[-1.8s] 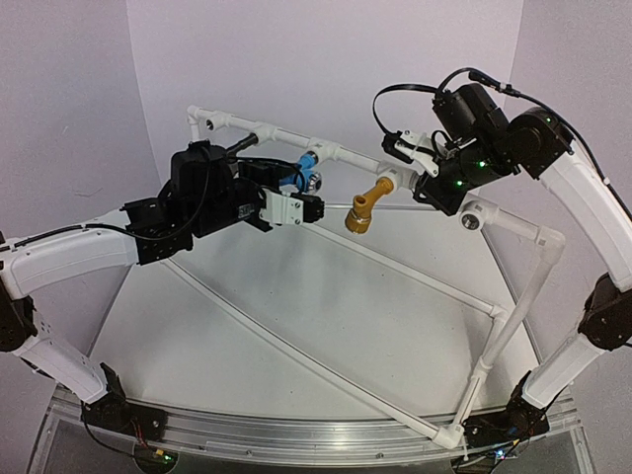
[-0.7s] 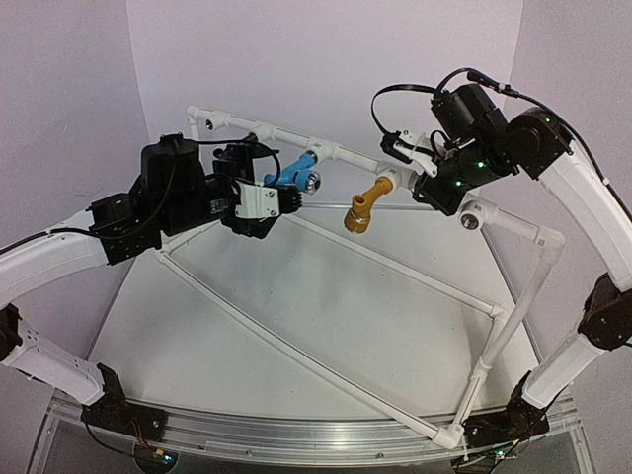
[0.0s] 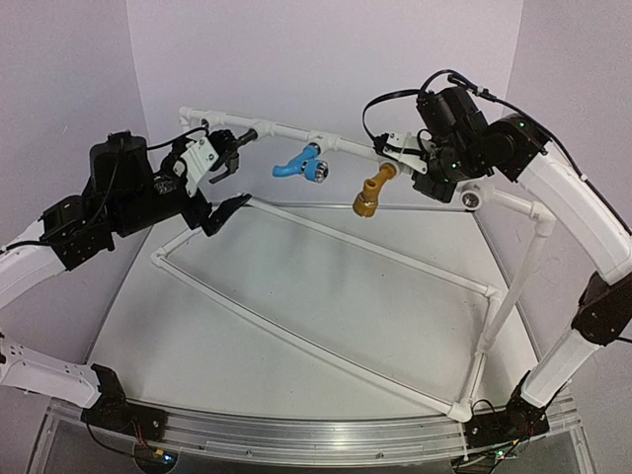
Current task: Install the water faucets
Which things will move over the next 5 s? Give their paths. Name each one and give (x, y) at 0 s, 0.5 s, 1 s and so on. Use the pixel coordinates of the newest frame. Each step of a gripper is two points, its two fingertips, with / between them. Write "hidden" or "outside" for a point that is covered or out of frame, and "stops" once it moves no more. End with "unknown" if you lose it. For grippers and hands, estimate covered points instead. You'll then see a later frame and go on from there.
white pipe frame: (361, 249) (359, 246) (356, 243) (349, 240) (331, 234) (302, 236) (286, 238) stops
blue faucet: (304, 166) (310, 167) (316, 168) (325, 170) (338, 176) (354, 174) (363, 172) stops
dark metal faucet: (233, 154) (236, 156) (240, 158) (242, 164) (242, 180) (257, 194) (267, 202) (271, 204) stops
orange faucet: (371, 192) (378, 191) (385, 191) (394, 190) (409, 185) (416, 172) (418, 164) stops
left gripper: (219, 139)/(251, 196) (221, 129)/(252, 167) (224, 119)/(252, 138) (225, 117)/(250, 121) (225, 139)/(242, 136) (224, 157)/(238, 151) (224, 166)/(238, 160) (227, 169)/(241, 163) (232, 167)/(246, 159) (238, 162)/(252, 152) (240, 162)/(254, 153)
right gripper: (414, 182)/(429, 168) (427, 181)/(442, 168) (440, 180)/(455, 168) (449, 177)/(464, 165) (448, 167)/(462, 155) (432, 151)/(446, 140) (422, 143)/(435, 133) (428, 142)/(445, 130) (431, 156)/(459, 127) (417, 178)/(450, 128) (423, 202)/(441, 153)

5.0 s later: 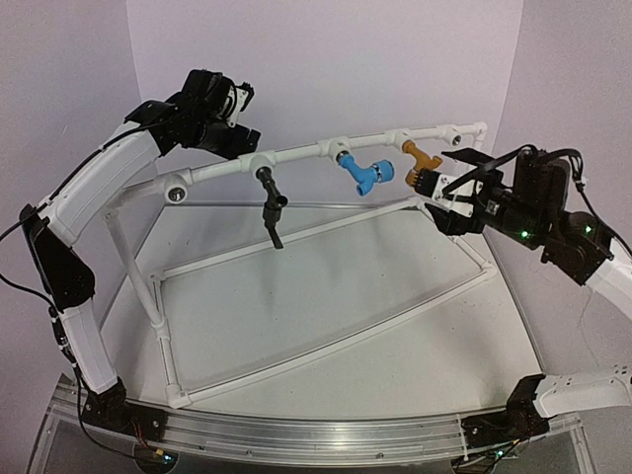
left gripper: (240, 162)/(254, 153) (238, 163)/(252, 156) (237, 164)/(251, 158) (235, 165)/(249, 161) (235, 165)/(249, 161) (231, 165)/(245, 162) (231, 165)/(245, 162) (232, 166)/(246, 163) (232, 168)/(246, 165) (233, 168)/(247, 165) (235, 163)/(246, 174)
right gripper: (423, 202)/(441, 153) (401, 209)/(416, 155) (379, 215)/(390, 157) (357, 221)/(364, 159) (354, 205)/(357, 165) (358, 193)/(355, 162) (357, 191)/(361, 165) (352, 185)/(368, 171) (347, 176)/(370, 177) (346, 173)/(367, 182) (348, 168)/(367, 183)

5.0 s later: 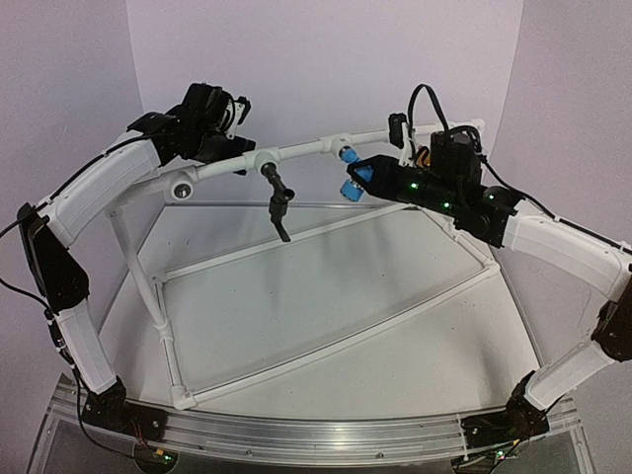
blue faucet: (357, 177) (358, 176) (360, 179) (360, 179) (360, 179) (360, 179) (360, 179) (359, 178) (357, 174) (358, 169) (365, 166)
right gripper: (348, 168)/(367, 183) (347, 166)/(374, 191) (352, 156)/(390, 189) (381, 173)/(416, 159) (395, 212)/(420, 149) (380, 225)/(372, 171) (369, 209)/(357, 172) (363, 199)/(352, 171) (359, 195)/(358, 166) (356, 186)/(368, 166) (355, 174)/(376, 174)

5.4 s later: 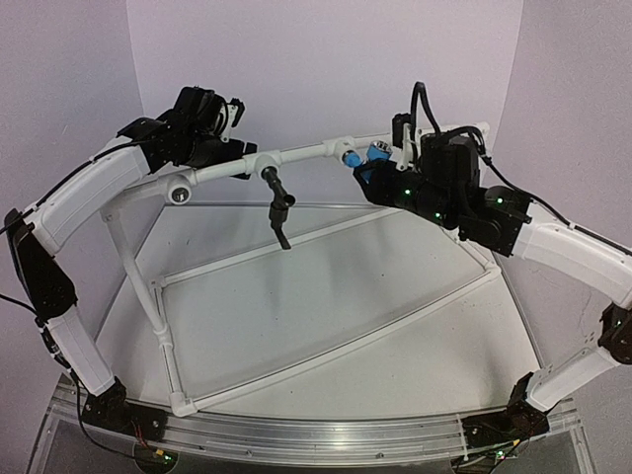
blue faucet: (369, 165) (372, 167) (373, 168) (373, 168) (373, 168) (373, 168) (373, 169) (372, 177) (366, 180) stops
right gripper: (354, 172)/(374, 180) (357, 166)/(383, 187) (369, 153)/(404, 175) (399, 184)/(429, 154) (407, 202)/(410, 138) (380, 200)/(368, 145) (377, 190)/(370, 153) (367, 188)/(381, 166) (354, 180)/(378, 181) (361, 178)/(385, 183) (379, 183)/(410, 172)

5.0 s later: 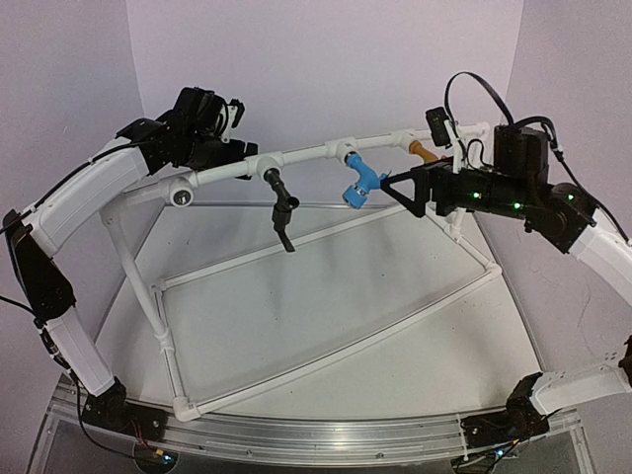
blue faucet: (363, 181) (363, 181) (363, 181) (360, 179) (358, 177) (358, 177) (358, 177) (359, 174) (364, 167) (373, 172) (372, 179)
right gripper: (380, 184)/(412, 171) (402, 219)/(414, 154) (377, 210)/(369, 162) (368, 197)/(362, 167) (365, 194)/(376, 170) (360, 192)/(387, 176) (347, 204)/(376, 157) (339, 191)/(373, 149) (344, 160)/(394, 132) (377, 146)/(423, 131) (387, 176)/(430, 155)

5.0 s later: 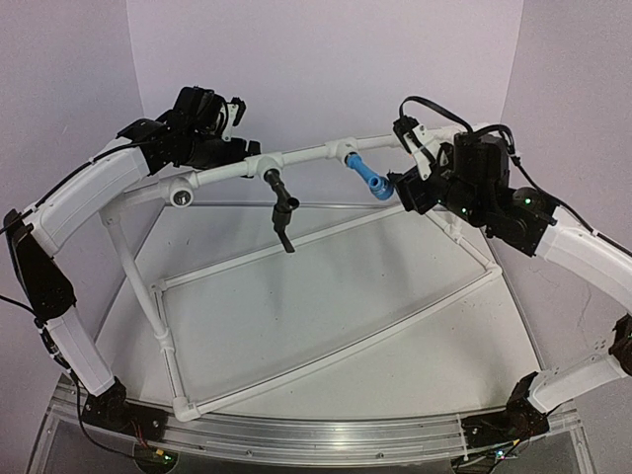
blue faucet: (372, 179) (363, 182) (359, 182) (358, 182) (355, 179) (362, 168) (371, 167) (379, 167) stops
dark metal faucet: (282, 207) (282, 207) (278, 208) (278, 209) (278, 209) (279, 209) (286, 209) (298, 208) stops
right gripper: (388, 175)/(432, 154) (371, 195)/(414, 161) (365, 196)/(408, 159) (357, 209)/(400, 166) (342, 201)/(390, 161) (343, 166)/(402, 140) (354, 155)/(415, 137) (368, 151)/(429, 133) (381, 139)/(441, 125) (396, 150)/(453, 136) (394, 149)/(451, 134)

